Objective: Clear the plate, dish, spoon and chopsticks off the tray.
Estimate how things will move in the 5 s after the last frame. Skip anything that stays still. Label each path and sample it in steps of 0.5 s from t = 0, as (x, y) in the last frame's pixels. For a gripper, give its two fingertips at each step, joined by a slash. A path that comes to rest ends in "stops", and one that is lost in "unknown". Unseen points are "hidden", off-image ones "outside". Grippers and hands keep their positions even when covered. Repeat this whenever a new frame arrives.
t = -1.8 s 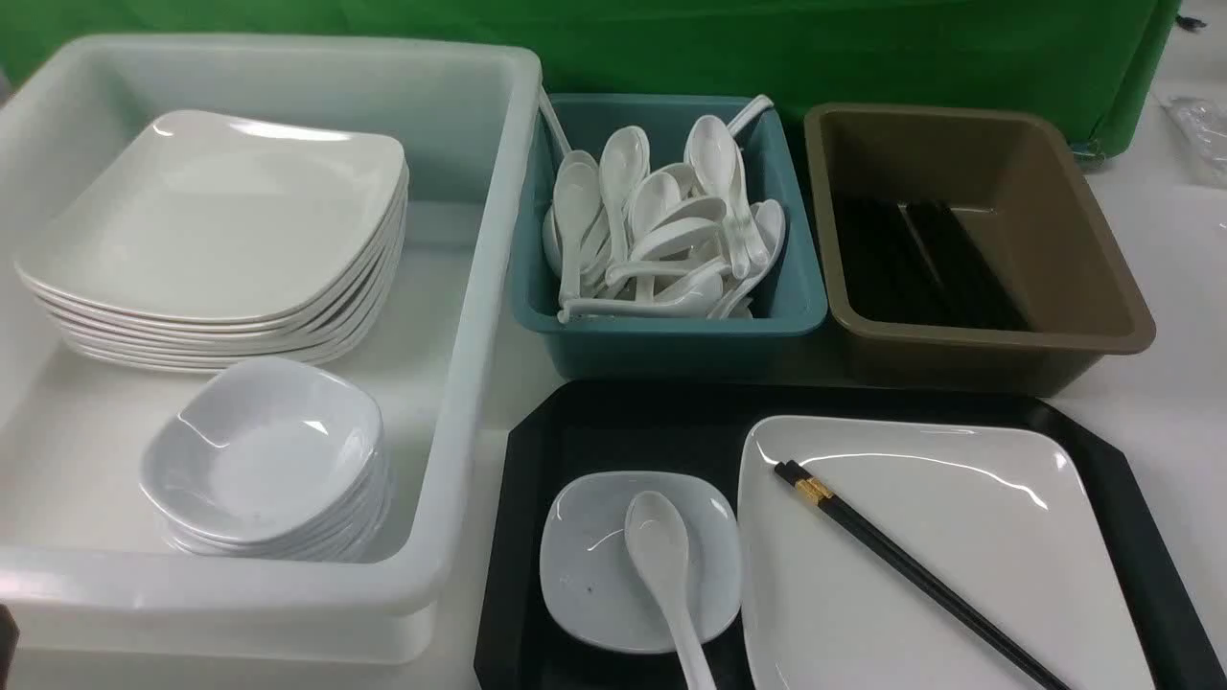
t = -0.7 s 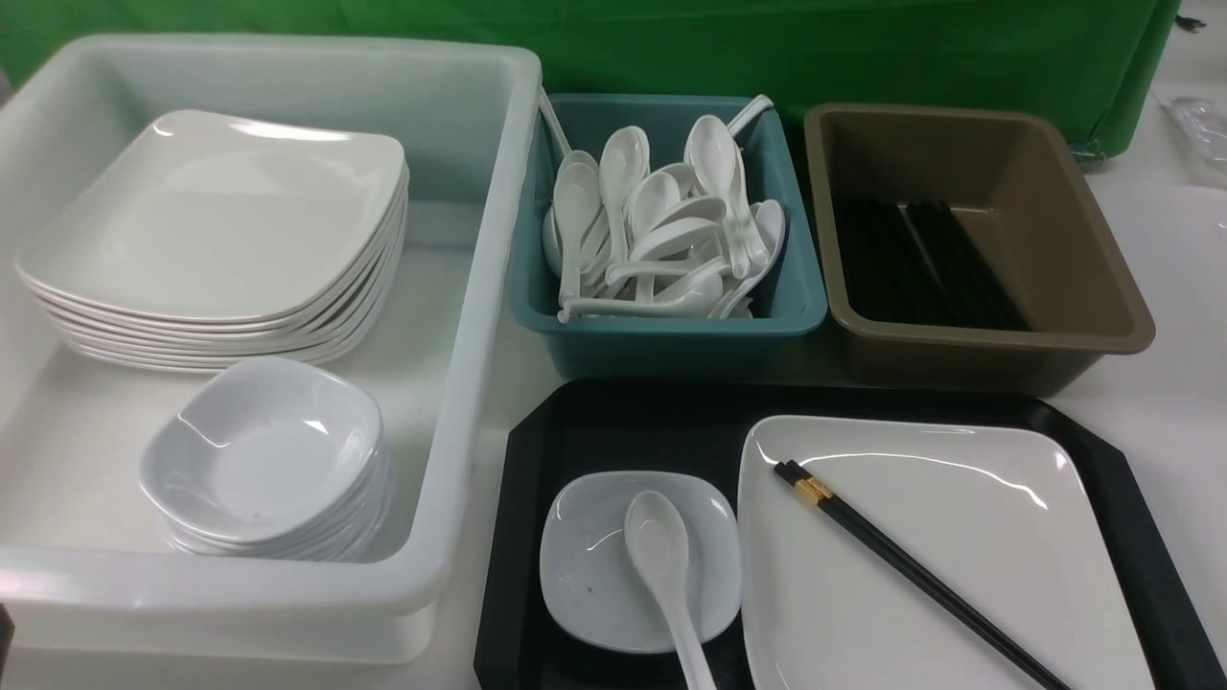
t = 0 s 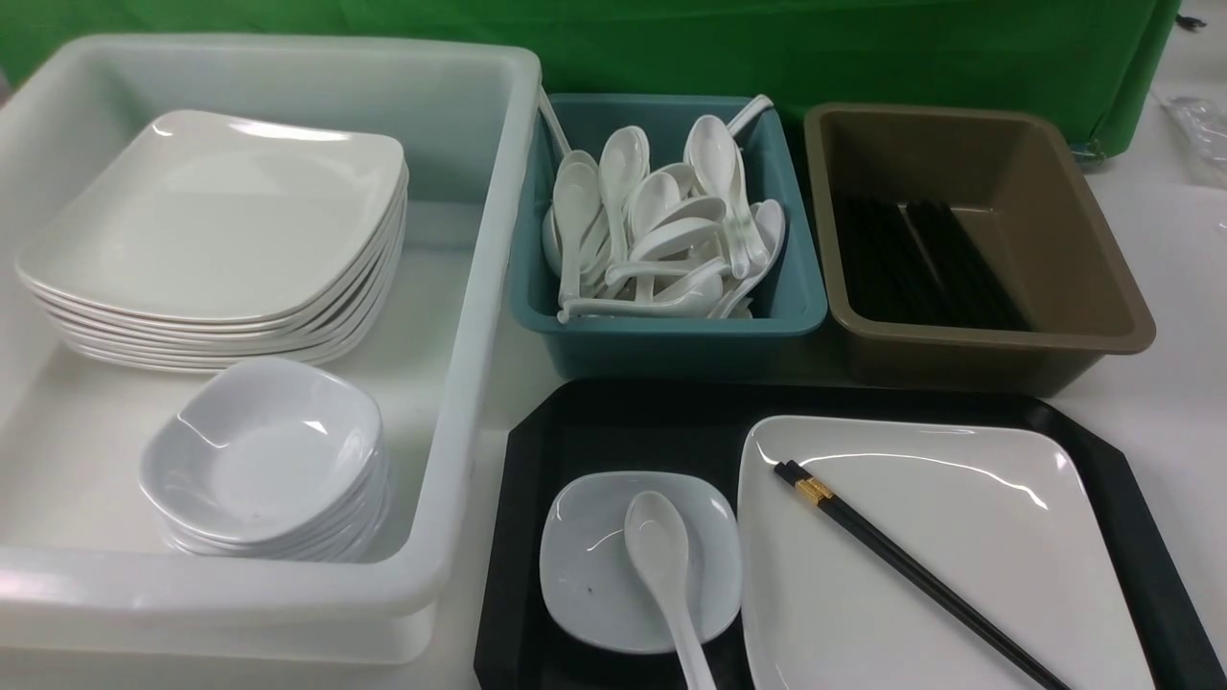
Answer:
black chopsticks with gold bands: (928, 581) (928, 581) (928, 581) (928, 581) (928, 581) (928, 581) (928, 581) (945, 568) (967, 552) (970, 486) (945, 344)
robot's left gripper: outside (286, 499)/(289, 501) (366, 452)/(369, 453) (338, 447)/(341, 449) (359, 473)/(362, 475) (334, 623)/(337, 627) (314, 647)/(317, 650) (311, 645)/(313, 649) (310, 641)/(313, 645) (257, 457)/(261, 461) (216, 373)/(219, 376)
robot's right gripper: outside outside outside outside (1146, 583)/(1185, 566) (939, 584)/(964, 558) (887, 591)/(930, 552) (892, 585)/(914, 564) (900, 580)/(914, 567) (962, 318)/(981, 310) (970, 76)/(988, 77)

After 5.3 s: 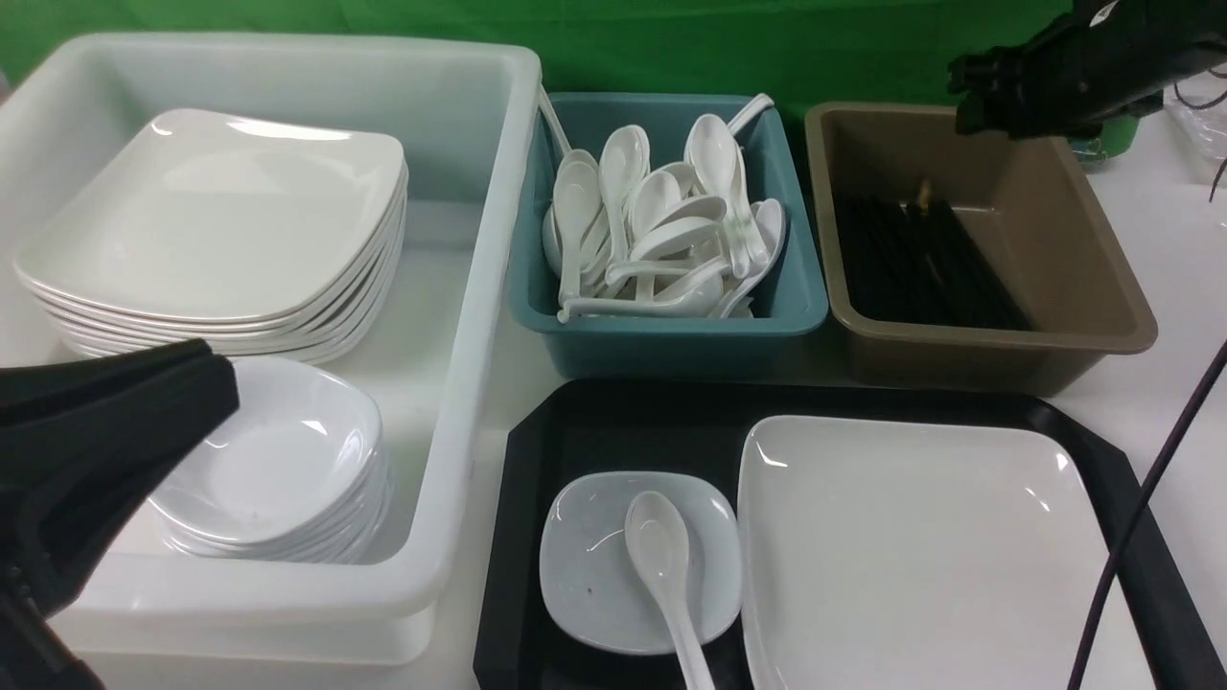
large white square plate: (936, 567) (936, 567) (936, 567) (936, 567) (936, 567) (936, 567) (949, 563) (992, 547) (920, 435) (655, 191) (328, 69)
robot's left gripper: (215, 376)/(219, 379) (231, 422)/(234, 425) (268, 506)/(271, 510) (280, 544)/(283, 548) (281, 569)/(283, 573) (281, 569)/(283, 573) (281, 569)/(283, 573) (281, 569)/(283, 573) (281, 569)/(283, 573) (226, 529)/(229, 532) outside
robot's right gripper: (962, 112)/(1012, 115) (1051, 140)/(1069, 136) outside/(898, 653) outside/(848, 664) outside/(820, 675) outside/(804, 670) outside/(809, 677) (911, 634)/(922, 620) (891, 530)/(900, 518) (742, 409)/(751, 392) (336, 110)/(333, 91)

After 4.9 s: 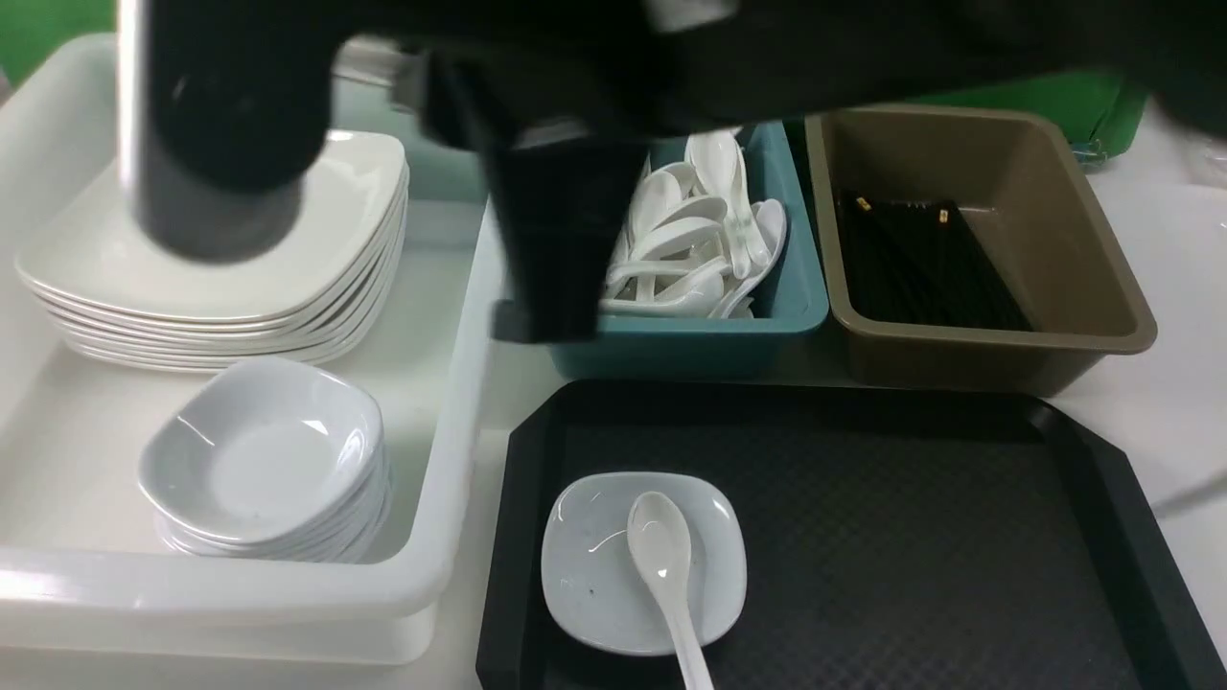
large white square plate: (355, 48) (219, 155) (201, 210) (197, 215) (211, 212) stops
white soup spoon: (667, 586) (667, 586) (667, 586) (667, 586) (667, 586) (667, 586) (667, 586) (667, 586) (666, 589) (644, 590) (684, 489)
robot's left gripper: outside outside outside outside outside outside (380, 599)/(383, 601) (695, 668)/(700, 671) (640, 594)/(716, 613) (633, 571)/(679, 587) (669, 491)/(717, 510)
robot's right gripper: (414, 97)/(413, 75) (255, 242)/(250, 229) (268, 279)/(264, 269) (260, 284)/(253, 258) (286, 339)/(285, 264) (437, 214)/(445, 195) (925, 305)/(928, 302) outside outside outside outside

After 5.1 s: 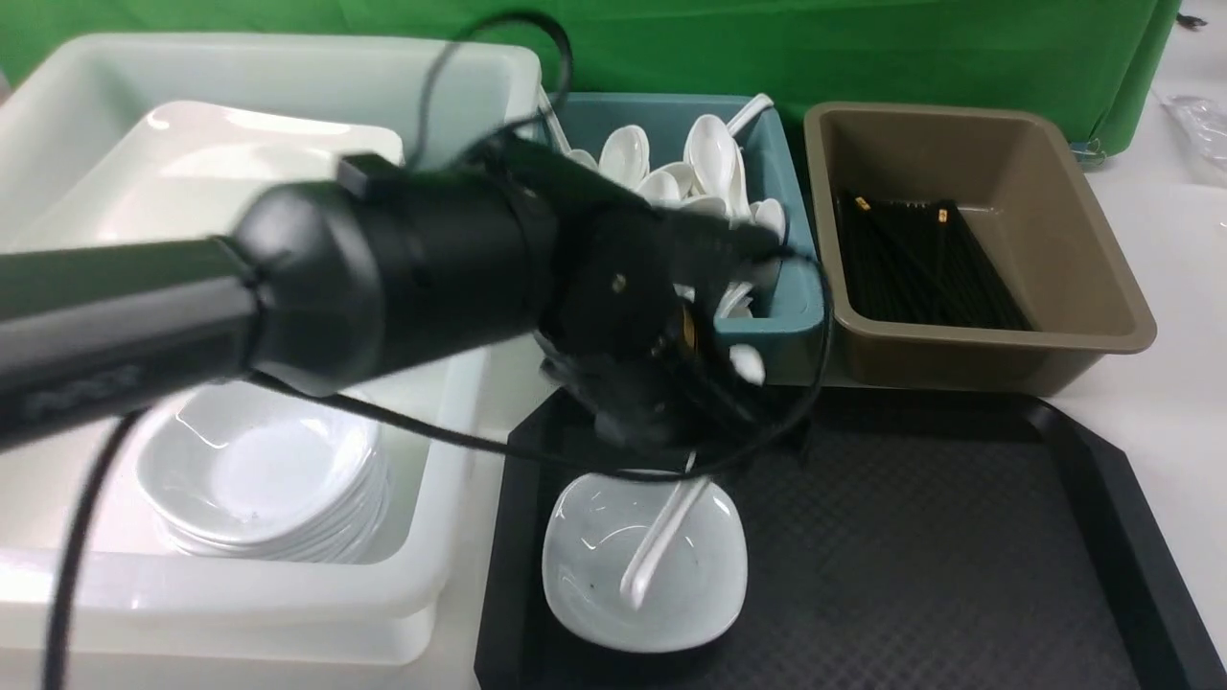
white soup spoon: (692, 471) (635, 193) (590, 184) hidden hidden (573, 228) stops
small white dish: (642, 562) (642, 562) (642, 562) (642, 562) (642, 562) (642, 562) hidden hidden hidden (261, 445) (261, 445)
robot's left gripper: (685, 448)/(734, 466) (630, 96)/(674, 104) (584, 120)/(642, 133) (668, 301)/(672, 307) (713, 608)/(722, 667) (693, 605)/(704, 646) (769, 537)/(771, 541) (329, 439)/(330, 443) (261, 410)/(263, 413) (287, 465)/(295, 490) (289, 375)/(363, 457)

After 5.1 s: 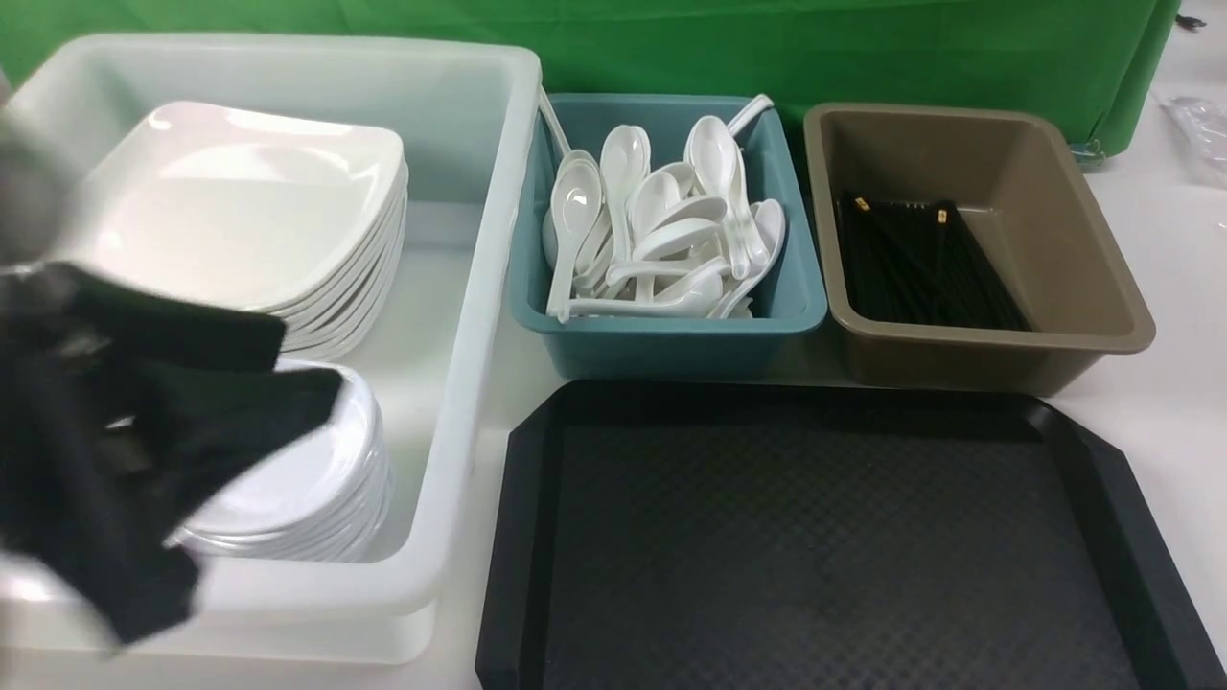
robot's left gripper: (274, 349)/(323, 396) (128, 538)/(130, 540) (183, 607)/(184, 609) (181, 607)/(183, 609) (182, 608)/(183, 610) (182, 608)/(183, 610) (171, 602)/(173, 605) (9, 581)/(12, 581) (55, 634)/(57, 634) stops

